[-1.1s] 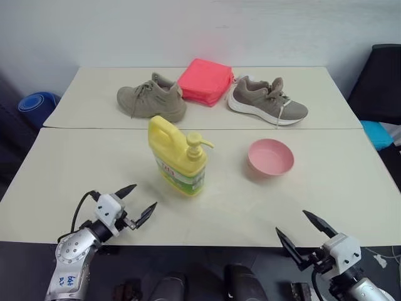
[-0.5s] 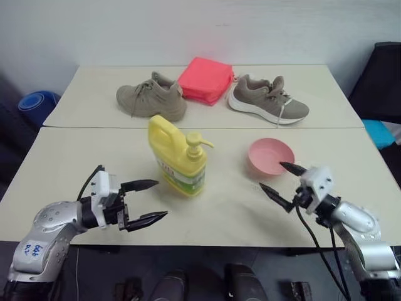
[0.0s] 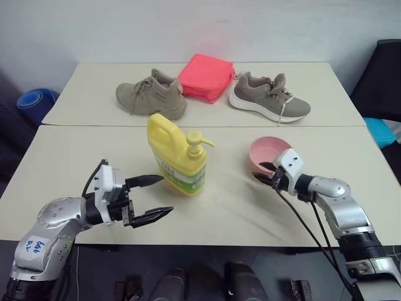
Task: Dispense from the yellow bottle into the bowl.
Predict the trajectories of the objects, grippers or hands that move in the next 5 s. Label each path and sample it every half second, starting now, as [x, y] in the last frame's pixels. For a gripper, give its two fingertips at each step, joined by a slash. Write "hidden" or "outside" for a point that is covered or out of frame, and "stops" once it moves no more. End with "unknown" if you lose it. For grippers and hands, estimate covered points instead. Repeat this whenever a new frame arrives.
pink bowl: [271, 157] [261, 152] [245, 142] [250, 149] [265, 159] [274, 164] [274, 164] [272, 163] [257, 156] [242, 149] [232, 145]
left gripper: [164, 177]/[174, 208] [150, 124]/[157, 155] [187, 111]/[189, 122] [193, 125]/[192, 128] [172, 129]/[172, 133] [162, 151]/[162, 161] [178, 161]/[179, 200] [180, 155]/[183, 191] [188, 141]/[190, 164] [196, 127]/[197, 138] [202, 124]/[203, 127]
right gripper: [259, 164]/[252, 173] [253, 164]/[251, 167] [247, 164]/[246, 168] [251, 169]/[250, 175] [260, 174]/[258, 183] [268, 167]/[262, 185] [267, 166]/[257, 188] [260, 170]/[253, 183] [248, 168]/[243, 179] [236, 166]/[232, 175] [227, 166]/[225, 174]

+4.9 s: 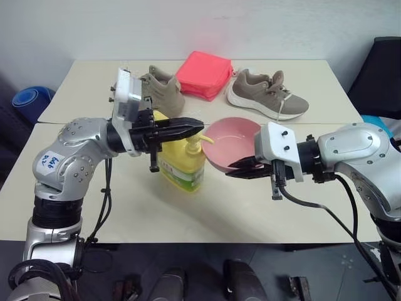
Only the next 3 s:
pink bowl: [232, 145] [232, 145] [234, 144] [233, 144] [268, 150] [279, 161] [283, 167]
yellow pump bottle: [178, 155] [178, 155] [178, 155] [187, 153] stops
left gripper: [204, 124]/[204, 127] [197, 127]/[197, 130] [200, 129]/[200, 132] [199, 144]/[199, 147] [169, 126]/[169, 129] [149, 157]/[155, 169] [132, 189]/[147, 212]
right gripper: [227, 166]/[225, 174] [226, 166]/[223, 174] [226, 164]/[223, 172] [225, 164]/[222, 171] [259, 166]/[256, 172] [278, 172]/[269, 189] [289, 177]/[276, 207]

